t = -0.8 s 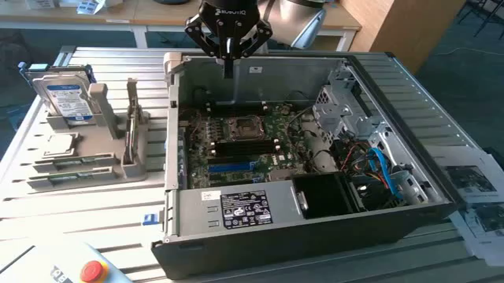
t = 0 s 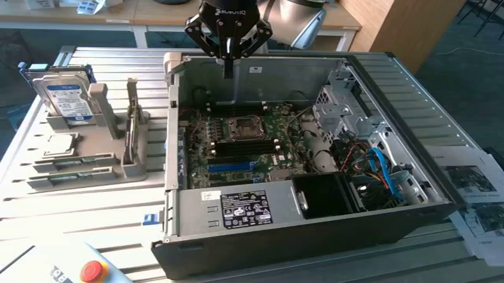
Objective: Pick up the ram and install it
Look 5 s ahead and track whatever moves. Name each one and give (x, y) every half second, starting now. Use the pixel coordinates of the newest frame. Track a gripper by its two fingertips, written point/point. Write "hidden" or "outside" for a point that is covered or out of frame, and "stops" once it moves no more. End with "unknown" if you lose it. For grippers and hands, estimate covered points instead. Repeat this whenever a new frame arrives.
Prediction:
gripper: (228, 75)/(228, 75) (228, 75)/(228, 75) (224, 75)/(224, 75) (224, 75)/(224, 75) (223, 75)/(223, 75) (218, 75)/(218, 75) (213, 75)/(213, 75) (205, 75)/(205, 75) (199, 75)/(198, 75) (192, 75)/(191, 75) (184, 75)/(184, 75)

